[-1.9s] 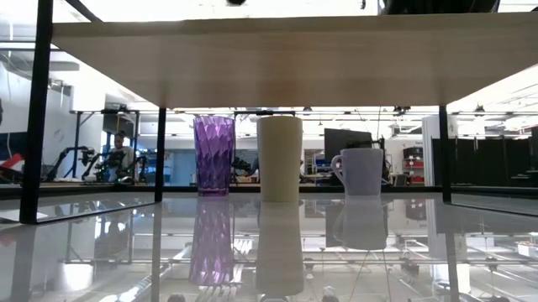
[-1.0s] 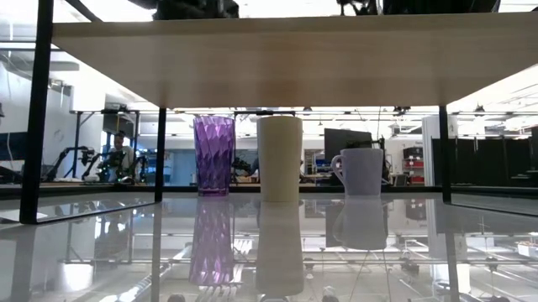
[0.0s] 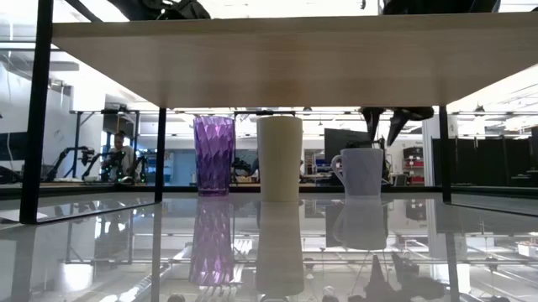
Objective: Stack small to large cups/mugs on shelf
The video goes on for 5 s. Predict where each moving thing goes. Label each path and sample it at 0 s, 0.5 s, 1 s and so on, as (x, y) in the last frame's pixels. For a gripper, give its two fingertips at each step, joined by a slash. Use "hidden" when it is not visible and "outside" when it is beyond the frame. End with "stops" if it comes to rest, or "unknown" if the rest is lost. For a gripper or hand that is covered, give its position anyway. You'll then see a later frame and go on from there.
lavender mug with handle: (360, 172) (360, 172) (361, 172) (361, 172) (350, 129) (333, 73) (324, 24) (317, 3) (321, 0) (324, 0) (326, 0)
right gripper: (372, 143)/(389, 146) (370, 159)/(385, 161) (376, 159)/(383, 159) (378, 159)/(382, 159) (366, 114)/(371, 114) (351, 74)/(356, 74) outside outside outside outside outside

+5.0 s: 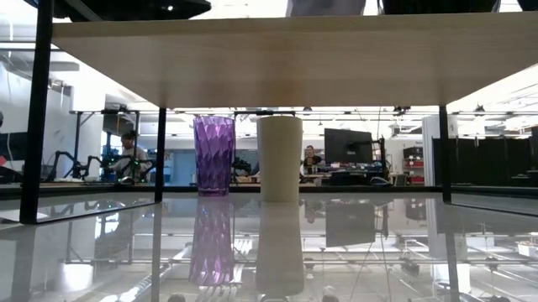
lavender mug with handle: (326, 0) (340, 0) (338, 0) stops

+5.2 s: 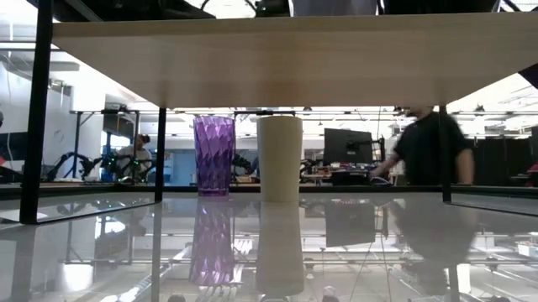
tall cream cup: (280, 158) (280, 158) (279, 158) (278, 154) (278, 149) (274, 104) (265, 45) (248, 6) (235, 0) (224, 0) hidden
right gripper: (273, 84)/(294, 86) (272, 122)/(291, 124) (282, 134)/(292, 134) (285, 131)/(293, 132) (287, 125)/(294, 127) (286, 79)/(292, 81) (280, 19)/(287, 20) outside outside outside outside

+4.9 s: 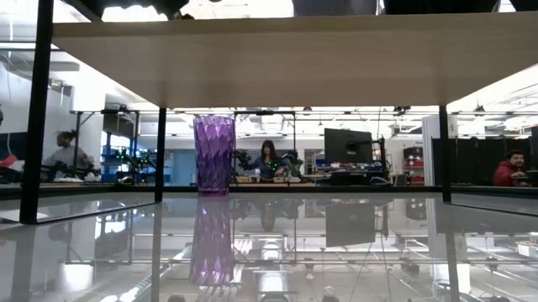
tall cream cup: hidden (204, 0) (213, 0) (220, 0) (226, 0) (244, 0) (242, 0) (245, 0) (249, 0) stops

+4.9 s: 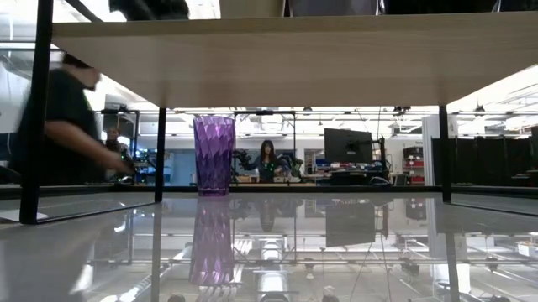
purple faceted tumbler: (214, 155) (214, 155) (213, 155) (211, 154) (204, 135) (187, 53) (164, 3) (169, 0) stops
left gripper: (160, 55)/(189, 55) (175, 103)/(202, 104) (185, 131)/(208, 131) (192, 134)/(199, 133) (185, 117)/(193, 116) (161, 36)/(168, 35) outside outside outside outside outside

